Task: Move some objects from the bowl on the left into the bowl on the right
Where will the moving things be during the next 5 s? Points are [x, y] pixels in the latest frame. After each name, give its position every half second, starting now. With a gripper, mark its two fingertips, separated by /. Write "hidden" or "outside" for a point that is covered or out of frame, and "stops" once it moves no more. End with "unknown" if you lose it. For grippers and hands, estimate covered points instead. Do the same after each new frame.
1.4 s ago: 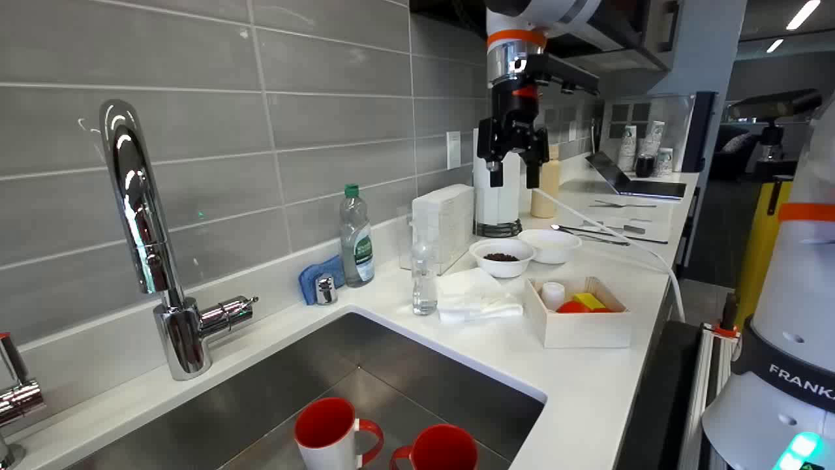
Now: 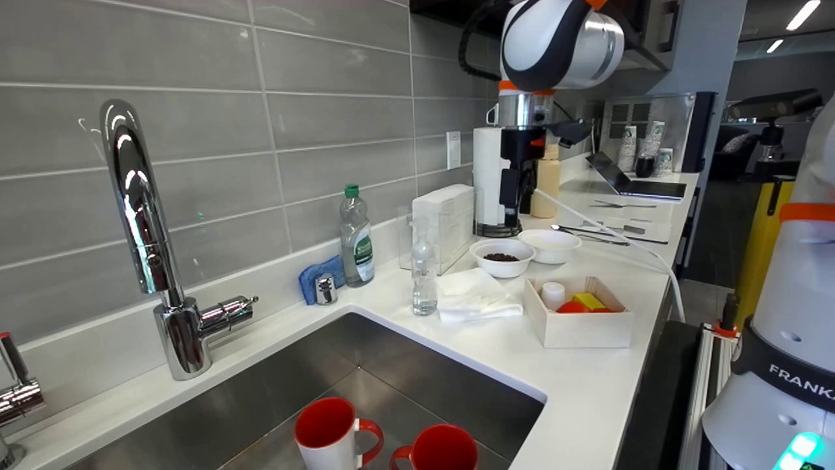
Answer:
white bowl with dark pieces: [502, 257] [502, 257] [502, 257] [502, 257] [502, 257] [508, 258] [514, 257] [506, 257] [500, 255] [503, 241] [509, 226]
gripper: [523, 213]/[511, 226] [505, 238]/[492, 256] [502, 247]/[487, 267] [500, 256]/[486, 277] [491, 268]/[481, 283] [494, 270]/[493, 271] [498, 268]/[498, 268] [486, 261]/[486, 261] [477, 255]/[477, 255] [480, 243]/[480, 243] [485, 225]/[485, 225]

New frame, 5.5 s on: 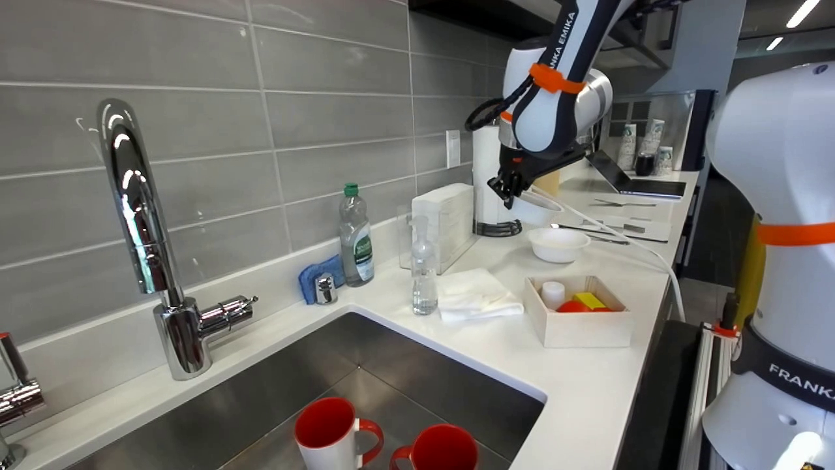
white bowl with dark pieces: [535, 208] [544, 210] [536, 206] [543, 199] [552, 203] [546, 222] [535, 229] [529, 213] [529, 195] [539, 190] [552, 192]
gripper: [509, 206]/[509, 206] [523, 205]/[523, 205] [514, 196]/[514, 196] [519, 185]/[519, 185] [538, 181]/[538, 181] [521, 206]/[521, 206] [519, 213]/[519, 213] [507, 196]/[507, 196] [509, 177]/[509, 177] [521, 171]/[521, 171] [537, 174]/[537, 174]

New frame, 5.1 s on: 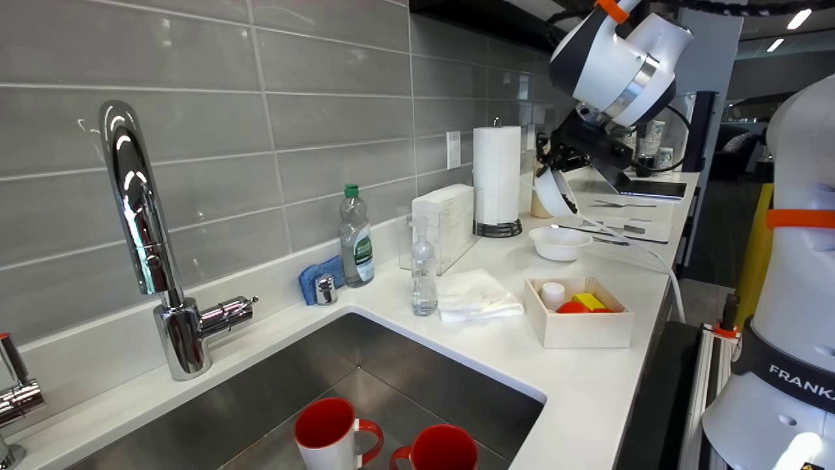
white bowl with dark pieces: [556, 193] [558, 199] [558, 200] [557, 196] [556, 191] [556, 192] [552, 197] [542, 194] stops
small dark pieces: [566, 202] [568, 207] [568, 209] [565, 203] [565, 198] [564, 201] [558, 206] [548, 203] [542, 200] stops
gripper: [539, 175]/[539, 175] [541, 181]/[541, 181] [541, 184]/[541, 184] [539, 178]/[539, 178] [539, 172]/[539, 172] [540, 176]/[540, 176] [533, 181]/[533, 181] [519, 178]/[519, 178] [519, 176]/[519, 176] [521, 174]/[521, 174] [524, 171]/[524, 171]

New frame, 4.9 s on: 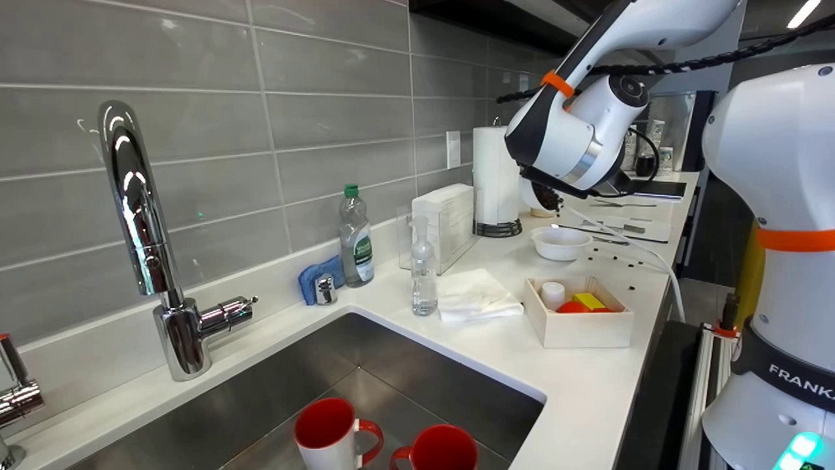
white bowl with dark pieces: [540, 189] [540, 186] [540, 184] [540, 182] [538, 177] [535, 186] [532, 196] [527, 207] [524, 218] [515, 229] [513, 238]
small dark pieces: [545, 196] [548, 196] [547, 192] [547, 191] [546, 187] [542, 197] [539, 209] [535, 220] [534, 230] [529, 241] [528, 246]
gripper: [523, 172]/[523, 172] [525, 168]/[525, 168] [527, 168]/[527, 168] [526, 163]/[526, 163] [524, 156]/[524, 156] [520, 166]/[520, 166] [518, 184]/[518, 184] [508, 191]/[508, 191] [502, 205]/[502, 205] [490, 220]/[490, 220] [485, 232]/[485, 232]

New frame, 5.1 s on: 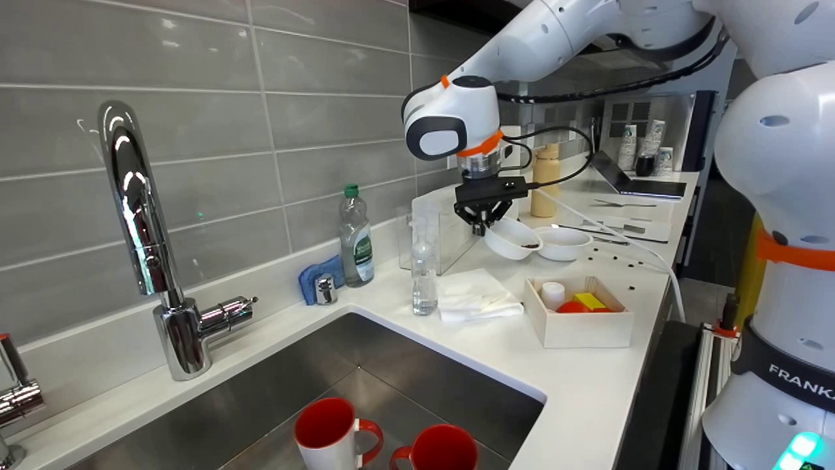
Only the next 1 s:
gripper: [486, 233]/[486, 233] [488, 250]/[488, 250] [491, 246]/[473, 250]

